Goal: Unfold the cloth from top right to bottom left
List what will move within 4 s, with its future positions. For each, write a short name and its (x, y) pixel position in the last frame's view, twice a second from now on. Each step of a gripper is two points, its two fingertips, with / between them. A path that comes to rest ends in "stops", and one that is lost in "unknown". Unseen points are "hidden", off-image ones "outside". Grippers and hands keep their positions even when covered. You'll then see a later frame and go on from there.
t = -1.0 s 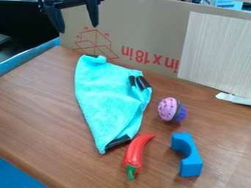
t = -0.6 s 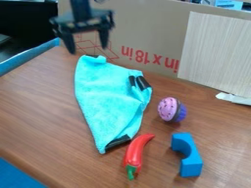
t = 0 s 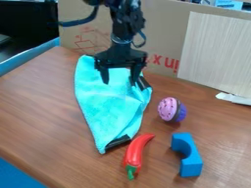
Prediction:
turquoise cloth: (110, 99) (110, 99) (110, 99) (110, 99) (110, 99) (109, 99) (103, 100) (89, 101) (76, 102)
robot gripper: (106, 84)/(133, 83) (116, 80)/(141, 78) (121, 86)/(140, 83) (127, 91)/(138, 89) (129, 95)/(135, 93) (115, 81)/(121, 79) (77, 80)/(83, 79) (39, 82)/(45, 81) (1, 84)/(6, 83)

